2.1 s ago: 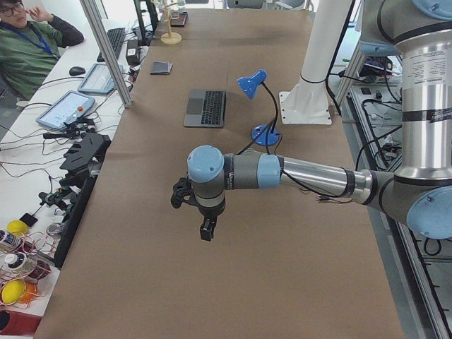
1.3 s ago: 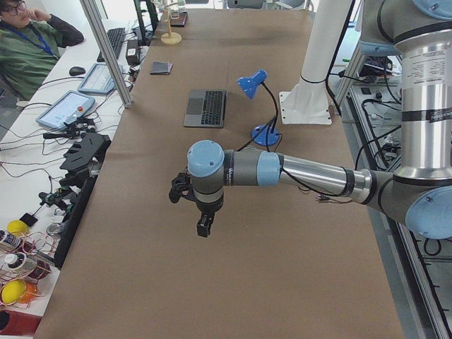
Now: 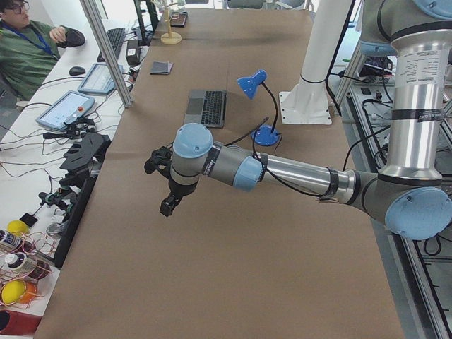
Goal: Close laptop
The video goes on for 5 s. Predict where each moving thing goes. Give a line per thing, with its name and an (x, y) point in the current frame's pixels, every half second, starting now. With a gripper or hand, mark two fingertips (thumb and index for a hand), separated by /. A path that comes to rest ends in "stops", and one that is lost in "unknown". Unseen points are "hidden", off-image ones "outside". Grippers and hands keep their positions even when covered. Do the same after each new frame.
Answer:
human hand on the left: outside outside outside outside outside outside (40, 66)/(49, 71) (38, 57)/(47, 62) (35, 42)/(44, 45) (37, 41)/(46, 44) (40, 43)/(49, 45)
human hand on the right: (52, 34)/(57, 42) (53, 44)/(60, 51) (54, 53)/(63, 59) (54, 54)/(62, 60) (52, 54)/(59, 61) (46, 57)/(53, 64) (40, 59)/(47, 68) (37, 61)/(44, 70) (37, 62)/(45, 71) stops
robot's left gripper: (167, 212)/(184, 192) (167, 203)/(184, 184) (175, 184)/(188, 165) (194, 162)/(203, 143) (209, 146)/(215, 130) (220, 128)/(220, 128) (227, 118)/(227, 118) (234, 113)/(234, 113) (236, 107)/(236, 107) (237, 100)/(237, 100) (235, 99)/(235, 99)
robot's right gripper: (227, 1)/outside (226, 2)/outside (225, 15)/(224, 12) (229, 27)/(230, 24) (237, 34)/(238, 32) (243, 40)/(243, 40) (249, 47)/(249, 47) (249, 53)/(249, 53) (250, 57)/(250, 57) (248, 61)/(248, 61) (246, 62)/(246, 62)

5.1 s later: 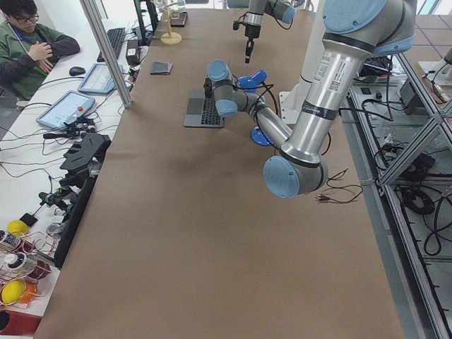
human hand on the left: (40, 43)/(49, 45) (40, 43)/(49, 45) (40, 43)/(49, 46) (39, 43)/(49, 46) (39, 43)/(48, 46) (39, 43)/(48, 45) (36, 42)/(45, 44) (31, 40)/(40, 43) (18, 34)/(24, 37) (4, 28)/(8, 30) (15, 37)/(22, 39)
human hand on the right: (40, 64)/(47, 72) (40, 64)/(47, 72) (40, 64)/(47, 73) (40, 64)/(47, 73) (40, 64)/(47, 73) (40, 64)/(47, 73) (38, 64)/(44, 73) (35, 64)/(38, 74) (32, 65)/(37, 73) (29, 66)/(35, 73) (31, 60)/(33, 67)
robot's left gripper: (235, 99)/(235, 99) (235, 98)/(235, 98) (234, 97)/(234, 97) (233, 98)/(233, 98) (225, 97)/(225, 97) (215, 98)/(215, 98) (207, 97)/(207, 97) (197, 100)/(197, 100) (189, 103)/(189, 103) (183, 109)/(183, 109) (184, 118)/(184, 118)
robot's right gripper: (246, 62)/(246, 62) (240, 66)/(240, 66) (231, 66)/(231, 66) (227, 65)/(227, 65) (223, 66)/(223, 66) (217, 68)/(217, 68) (210, 70)/(210, 70) (204, 73)/(204, 73) (198, 77)/(198, 77) (193, 85)/(193, 85) (190, 89)/(190, 89)

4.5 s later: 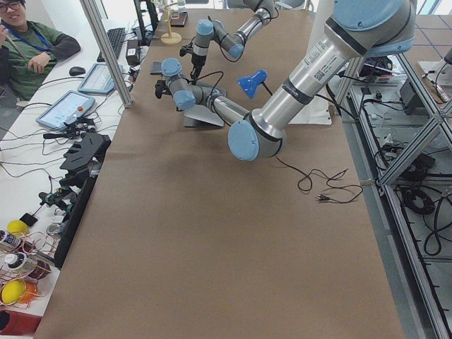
human hand on the left: (4, 28)/(8, 30) (15, 37)/(22, 39) (27, 45)/(35, 48) (31, 45)/(39, 47) (32, 41)/(40, 44) (34, 40)/(41, 44) (38, 42)/(43, 49) (40, 44)/(45, 50) (42, 46)/(47, 52) (45, 45)/(51, 50) (44, 45)/(51, 49)
human hand on the right: (29, 66)/(35, 73) (31, 60)/(33, 67) (34, 54)/(32, 62) (33, 46)/(30, 53) (32, 37)/(28, 43) (32, 31)/(27, 32) (34, 25)/(28, 22) (37, 16)/(33, 12) (40, 7)/(37, 2) stops
robot's left gripper: (183, 109)/(183, 109) (184, 118)/(184, 118) (184, 117)/(184, 117) (184, 102)/(185, 102) (190, 101)/(192, 94) (179, 123)/(190, 109) (179, 187)/(192, 168) (200, 230)/(209, 206) (204, 237)/(211, 212) (206, 236)/(214, 211) (207, 236)/(215, 211)
robot's right gripper: (193, 85)/(193, 85) (190, 89)/(190, 89) (186, 87)/(186, 87) (183, 74)/(183, 74) (185, 54)/(187, 52) (199, 32)/(200, 26) (223, 12)/(221, 6) (239, 7)/(237, 1) (242, 8)/(241, 1) (238, 6)/outside (237, 3)/outside

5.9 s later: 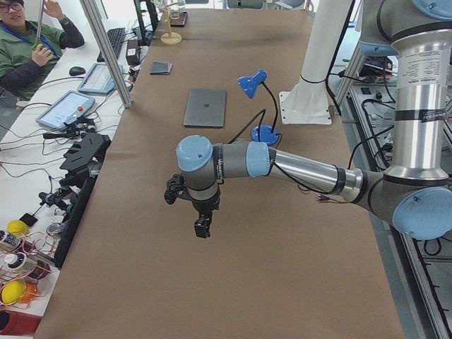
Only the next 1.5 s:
human hand on the right: (44, 11)/(44, 2) (48, 26)/(51, 29) (42, 19)/(41, 19) (36, 8)/(31, 1)

